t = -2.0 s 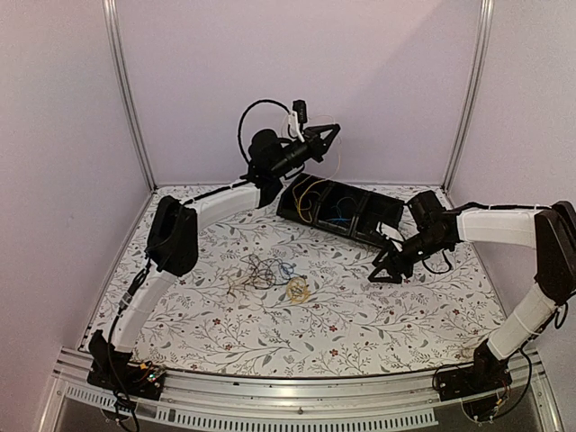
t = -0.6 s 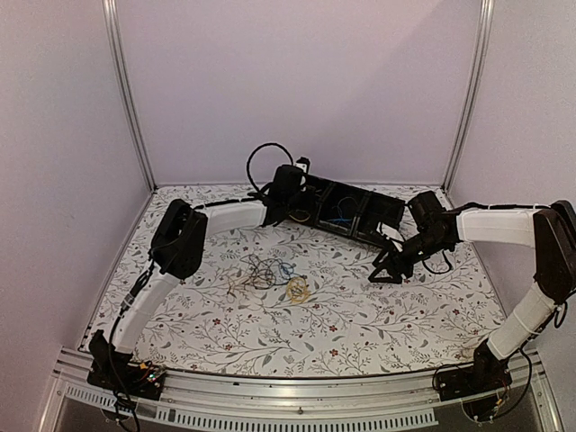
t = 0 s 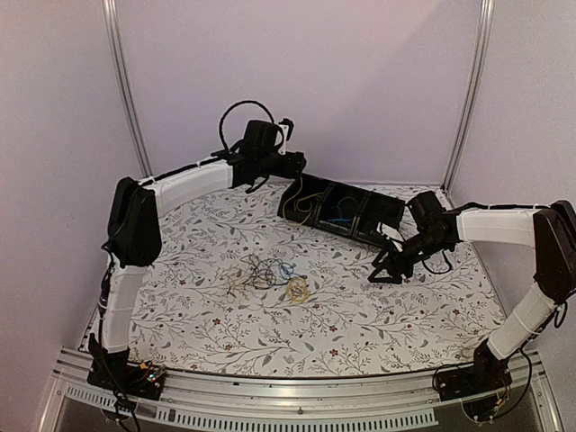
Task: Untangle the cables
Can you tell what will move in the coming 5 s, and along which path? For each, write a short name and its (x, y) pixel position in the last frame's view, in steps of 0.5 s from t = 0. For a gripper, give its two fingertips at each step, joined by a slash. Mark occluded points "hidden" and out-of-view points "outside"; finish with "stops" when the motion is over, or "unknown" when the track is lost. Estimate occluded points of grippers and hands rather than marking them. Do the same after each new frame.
robot's left gripper: (281, 160)/(304, 164) (281, 198)/(296, 202) (284, 198)/(295, 203) (279, 213)/(289, 219) (282, 208)/(293, 215) (267, 213)/(282, 222) (237, 241)/(254, 250) (205, 262)/(224, 275) (205, 251)/(225, 262) (212, 237)/(231, 247) (221, 252)/(236, 257)
robot's right gripper: (370, 279)/(374, 265) (370, 283)/(373, 270) (358, 250)/(364, 237) (315, 193)/(325, 181) (307, 203)/(316, 194) (316, 183)/(317, 183) (323, 179)/(323, 179) (334, 176)/(334, 176) (321, 183)/(332, 176) (313, 194)/(324, 181) (307, 294)/(307, 279)

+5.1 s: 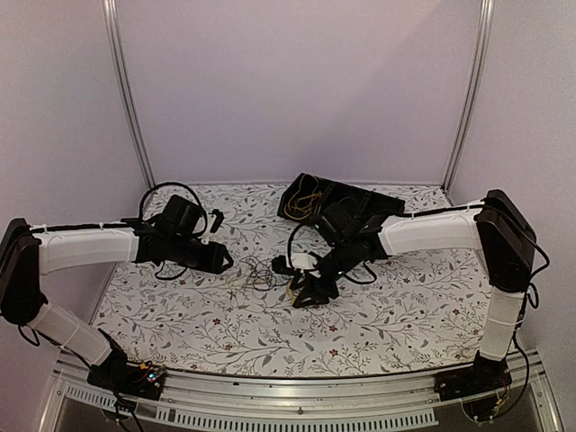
yellow cable: (236, 282) (237, 281) (240, 279) (255, 230) (274, 218) (294, 211) (297, 194) (303, 189) (302, 193) (303, 196) (305, 197)
robot's left gripper: (219, 262)/(233, 264) (221, 283)/(235, 283) (232, 273)/(233, 273) (233, 209)/(233, 209) (240, 205)/(240, 205) (221, 235)/(223, 236) (211, 234)/(216, 236) (206, 226)/(214, 228) (206, 227)/(214, 229) (206, 228)/(215, 230) (209, 231)/(219, 233)
robot's right gripper: (296, 304)/(294, 286) (287, 291)/(285, 272) (286, 294)/(285, 276) (258, 240)/(263, 213) (273, 213)/(274, 211) (288, 212)/(288, 212) (305, 167)/(306, 166) (309, 168)/(309, 167) (316, 178)/(316, 177) (311, 193)/(319, 186) (309, 181)/(322, 169)

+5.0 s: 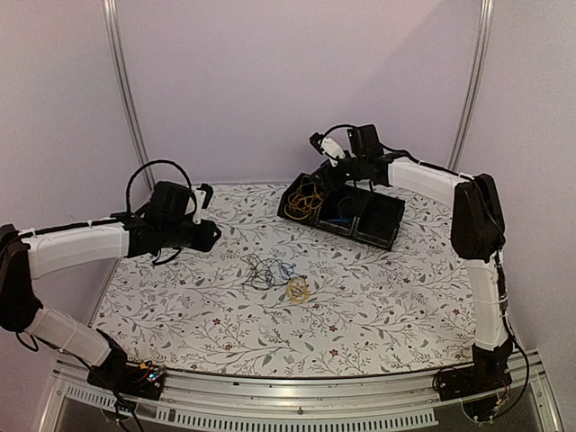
yellow cable: (297, 289) (297, 289) (297, 289) (297, 288) (292, 274) (281, 248) (286, 234) (306, 184) (352, 131) (424, 88) (359, 117)
black cable: (259, 271) (259, 271) (259, 271) (259, 271) (259, 271) (259, 271) (260, 273) (260, 276) (254, 276) (224, 275) (218, 275)
black cable: (263, 278) (263, 278) (263, 278) (263, 278) (262, 278) (262, 277) (263, 278) (262, 280) (255, 281) (226, 281) (221, 281)
blue cable: (284, 270) (284, 270) (284, 270) (284, 270) (284, 270) (285, 271) (288, 272) (289, 274) (283, 274) (256, 272) (250, 273)
robot's left gripper: (210, 232)/(220, 234) (238, 259)/(249, 264) (245, 264)/(256, 267) (248, 262)/(258, 265) (258, 259)/(270, 265) (264, 239)/(276, 247) (283, 240)/(294, 246) (296, 261)/(302, 264) (288, 264)/(290, 265) (244, 263)/(244, 263) (247, 250)/(251, 251)
robot's right gripper: (310, 179)/(322, 168) (304, 271)/(305, 256) (302, 294)/(301, 276) (305, 296)/(303, 283) (302, 287)/(302, 286) (290, 236)/(290, 235) (287, 233)/(287, 232) (311, 124)/(311, 123) (384, 56)/(384, 56) (431, 43)/(431, 42) (395, 58)/(395, 58)

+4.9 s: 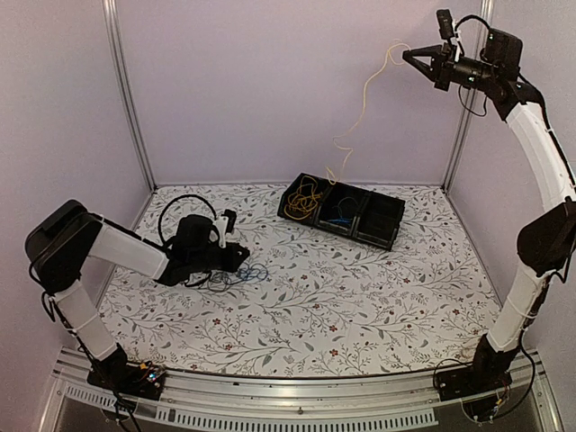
yellow cable: (361, 112) (355, 133) (336, 141) (340, 149) (320, 153) (314, 164) (306, 171) (307, 191) (306, 196) (305, 198) (304, 201)
robot's left gripper: (247, 253)/(249, 253) (242, 236)/(252, 237) (239, 234)/(250, 235) (239, 237)/(249, 238) (237, 243)/(248, 244) (235, 247)/(246, 249) (237, 250)/(247, 252) (231, 249)/(242, 250) (232, 251)/(242, 252) (222, 249)/(234, 249) (184, 264)/(195, 261)
robot's right gripper: (402, 56)/(402, 56) (355, 89)/(356, 88) (351, 94)/(351, 94) (343, 96)/(343, 96) (330, 102)/(331, 102) (316, 115)/(316, 114) (314, 115)/(314, 114) (311, 169)/(311, 169) (314, 181)/(314, 180) (314, 200)/(321, 190) (310, 197)/(316, 184)

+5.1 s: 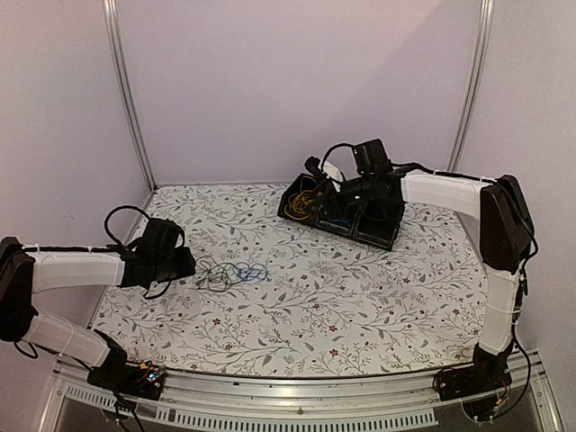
black cable: (214, 272) (214, 272) (215, 270) (215, 270) (215, 270) (218, 268) (246, 247) (275, 216) (273, 210) (270, 217) (251, 195)
black cable: (219, 280) (219, 280) (219, 280) (219, 280) (219, 280) (221, 278) (247, 261) (286, 270) (285, 293) stops
blue cable: (249, 273) (249, 273) (249, 273) (249, 273) (249, 273) (250, 273) (261, 270) (278, 264) stops
robot's left gripper: (183, 265)/(194, 262) (190, 263)/(197, 262) (198, 251)/(200, 250) (190, 260)/(201, 257) (201, 274)/(208, 272) (209, 269)/(209, 269) (242, 225)/(242, 225) (257, 186)/(257, 186) (262, 185)/(262, 185) (259, 157)/(259, 157) (243, 120)/(243, 120)
robot's right gripper: (303, 212)/(309, 198) (292, 240)/(295, 226) (292, 240)/(294, 227) (288, 252)/(290, 240) (287, 256)/(289, 243) (287, 257)/(288, 245) (284, 249)/(286, 234) (273, 189)/(276, 171) (263, 200)/(262, 186) (258, 228)/(258, 227) (272, 242)/(272, 239)

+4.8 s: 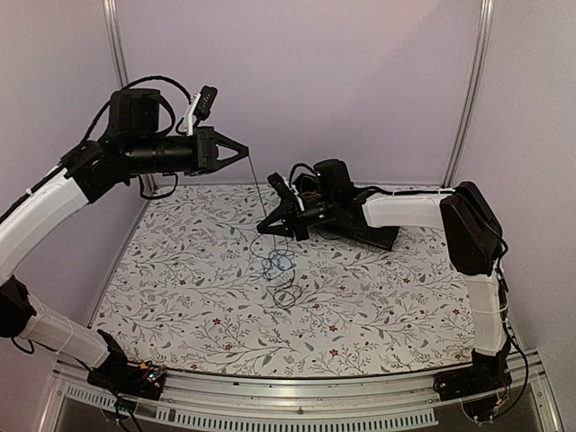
black cable: (267, 229) (218, 124) (271, 191) (284, 205) (296, 218) (289, 216) (277, 201) (283, 196) (272, 193) (274, 190) (275, 195)
robot's left gripper: (247, 150)/(247, 150) (212, 63)/(212, 63) (240, 106)/(240, 106) (266, 121)/(266, 121) (269, 120)/(269, 120) (269, 118)/(269, 118) (269, 117)/(269, 117) (268, 111)/(268, 111) stops
robot's right gripper: (262, 232)/(262, 231) (292, 270)/(293, 268) (296, 226)/(297, 214) (293, 211)/(290, 195) (279, 202)/(279, 189) (277, 229)/(275, 217) (293, 221)/(293, 205) (301, 257)/(297, 237) (287, 267)/(283, 249) (285, 260)/(284, 244) (287, 256)/(287, 246)

